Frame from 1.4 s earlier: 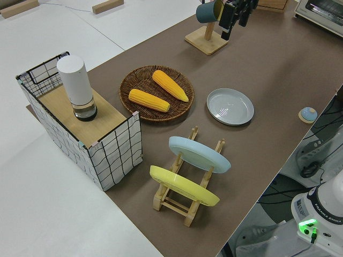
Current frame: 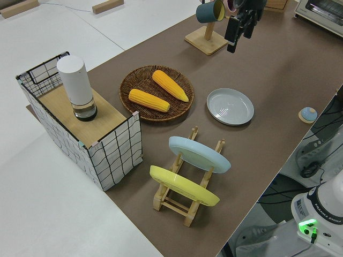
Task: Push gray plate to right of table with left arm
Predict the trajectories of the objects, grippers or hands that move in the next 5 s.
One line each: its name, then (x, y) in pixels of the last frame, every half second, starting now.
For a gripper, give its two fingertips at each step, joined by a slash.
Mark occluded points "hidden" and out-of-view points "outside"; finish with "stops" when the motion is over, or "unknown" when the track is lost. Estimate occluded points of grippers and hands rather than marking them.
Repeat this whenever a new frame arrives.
gray plate: (230, 107) (230, 107) (230, 107) (230, 107) (230, 107) (230, 107) (233, 104) (239, 97) (248, 87) (262, 73) (273, 65)
robot's left gripper: (246, 38)/(231, 51) (246, 59)/(233, 73) (236, 86)/(223, 100) (229, 102)/(217, 116) (226, 111)/(214, 125) (222, 117)/(214, 126) (219, 120)/(218, 120) (226, 113)/(225, 114) (240, 101)/(239, 102) (257, 85)/(257, 86) (268, 78)/(268, 79)

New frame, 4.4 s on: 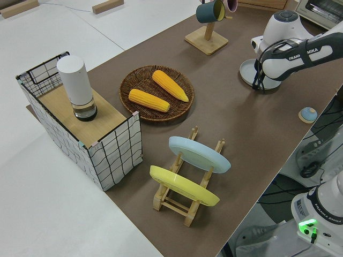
gray plate: (260, 74) (271, 67) (277, 62) (281, 59) (284, 57) stops
robot's left gripper: (255, 87)/(255, 88) (266, 79)/(266, 80) (274, 74)/(274, 75) (281, 71)/(281, 71) (282, 70)/(282, 71) (283, 66)/(282, 74) (283, 60)/(279, 74) (273, 51)/(268, 64) (256, 46)/(248, 58) (241, 44)/(230, 59) (235, 39)/(221, 54)

